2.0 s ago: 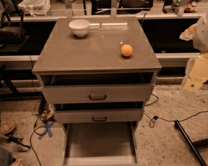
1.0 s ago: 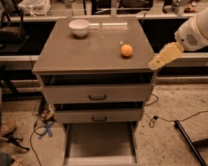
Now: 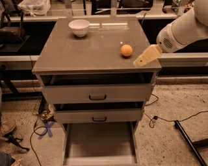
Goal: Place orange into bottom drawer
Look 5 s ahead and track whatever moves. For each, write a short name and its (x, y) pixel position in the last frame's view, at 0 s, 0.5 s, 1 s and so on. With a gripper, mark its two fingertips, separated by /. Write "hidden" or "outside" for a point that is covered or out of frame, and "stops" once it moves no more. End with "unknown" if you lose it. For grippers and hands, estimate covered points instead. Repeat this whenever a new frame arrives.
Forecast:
orange: (126, 51) (126, 51) (126, 51) (126, 51) (126, 51) (124, 52) (124, 52) (126, 55) (129, 67) (128, 70) (126, 78)
robot gripper: (135, 65)/(138, 61) (127, 63)/(130, 58) (122, 60)/(125, 56) (116, 59)/(120, 55) (112, 57)/(116, 53) (115, 54)/(121, 49) (117, 53)/(123, 47) (119, 57)/(124, 51) (122, 71)/(125, 64) (121, 74)/(125, 67) (119, 82)/(123, 75)

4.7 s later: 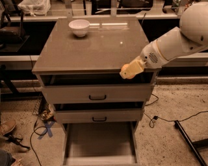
orange: (128, 71) (125, 82) (120, 99) (110, 116) (105, 125) (105, 126) (104, 129) (101, 133) (101, 134) (101, 137) (98, 141)
robot gripper: (121, 75)/(125, 68) (119, 85)/(122, 78) (114, 102)/(117, 96) (105, 118)/(108, 112) (100, 127)/(103, 122) (100, 128)/(103, 123) (99, 132)/(102, 126) (97, 135)/(100, 130) (97, 136)/(100, 130) (97, 139)/(99, 134) (95, 143)/(97, 138)

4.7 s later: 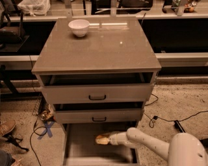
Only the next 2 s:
orange: (100, 139) (98, 142) (97, 142) (96, 141) (95, 141)
robot gripper: (96, 141)/(98, 136) (94, 144)/(96, 139) (93, 144)/(95, 139) (93, 145)/(95, 138) (91, 148)/(97, 136)

